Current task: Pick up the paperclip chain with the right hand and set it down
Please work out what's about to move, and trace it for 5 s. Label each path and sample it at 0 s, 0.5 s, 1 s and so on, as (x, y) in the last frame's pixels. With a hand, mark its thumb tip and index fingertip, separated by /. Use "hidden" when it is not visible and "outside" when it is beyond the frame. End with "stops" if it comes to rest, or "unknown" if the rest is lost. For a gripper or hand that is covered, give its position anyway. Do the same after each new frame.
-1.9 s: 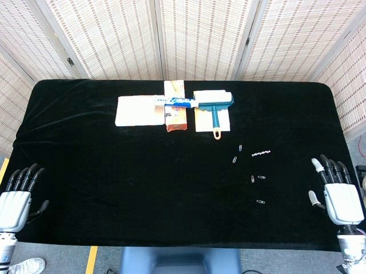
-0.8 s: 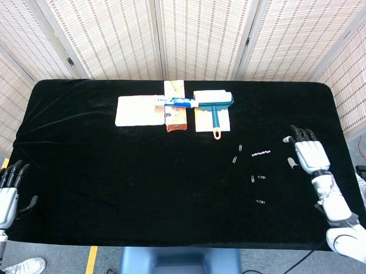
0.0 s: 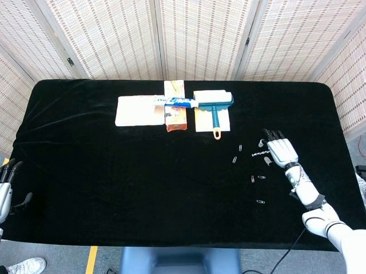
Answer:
silver paperclip chain: (261, 153) (261, 153) (261, 153) (262, 154) (262, 154) (265, 155) (264, 151) (261, 148) (254, 146) (250, 146) (247, 150)
left robot hand: (31, 194)/(22, 162) (31, 195)/(22, 163) (30, 195)/(22, 163) (29, 192)/(22, 162) (28, 191)/(21, 162) (26, 191)/(20, 162) (26, 190)/(19, 162) (25, 191)/(19, 161) stops
right robot hand: (265, 158)/(260, 146) (266, 157)/(262, 148) (266, 156)/(263, 148) (266, 155)/(265, 150) (267, 155)/(266, 151) (270, 155)/(269, 151) (269, 151)/(268, 147) (266, 148)/(265, 144) (260, 145)/(258, 141) (257, 145)/(255, 141) (253, 149)/(251, 145)

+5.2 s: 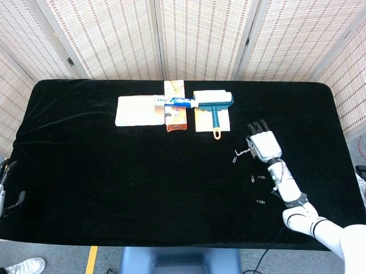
silver paperclip chain: (245, 151) (244, 156) (249, 157) (260, 170) (262, 173) (267, 172) (269, 174) (266, 174) (264, 173) (266, 169) (265, 158)
small paperclip: (236, 152) (235, 158) (240, 159) (250, 171) (253, 173) (258, 172) (260, 174) (257, 174) (254, 173) (256, 168) (253, 158)
small paperclip: (234, 160) (236, 161) (241, 163) (252, 175) (255, 178) (259, 177) (261, 179) (258, 179) (256, 179) (257, 174) (254, 163)
small paperclip: (253, 179) (253, 179) (253, 179) (253, 179) (255, 179) (259, 178) (261, 180) (258, 179) (256, 179) (257, 174) (254, 163)
small paperclip: (261, 177) (261, 177) (261, 177) (261, 177) (261, 177) (261, 177) (261, 178) (261, 177) (258, 176) (260, 171) (257, 160)
right robot hand: (252, 150)/(250, 146) (250, 155)/(249, 151) (256, 156)/(254, 152) (266, 169)/(265, 165) (269, 172)/(268, 168) (274, 171)/(273, 167) (276, 174)/(275, 170) (273, 173)/(271, 169) (270, 172)/(269, 168) (273, 169)/(271, 164) (270, 159)/(269, 155)

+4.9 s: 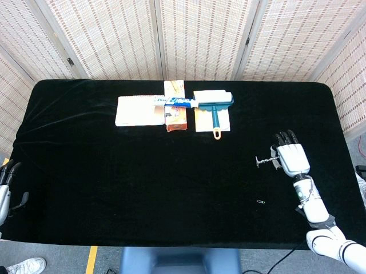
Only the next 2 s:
silver paperclip chain: (268, 160) (252, 151) (250, 156) (254, 162) (254, 162)
small paperclip: (257, 159) (240, 151) (238, 155) (245, 162) (245, 162)
small paperclip: (257, 164) (240, 156) (239, 161) (246, 167) (246, 167)
small paperclip: (257, 165) (241, 156) (239, 161) (246, 167) (246, 167)
small paperclip: (260, 162) (244, 154) (242, 159) (248, 164) (248, 164)
right robot hand: (274, 161)/(273, 156) (257, 152)/(256, 148) (255, 157)/(254, 153) (260, 160)/(254, 134) (291, 180)/(289, 150)

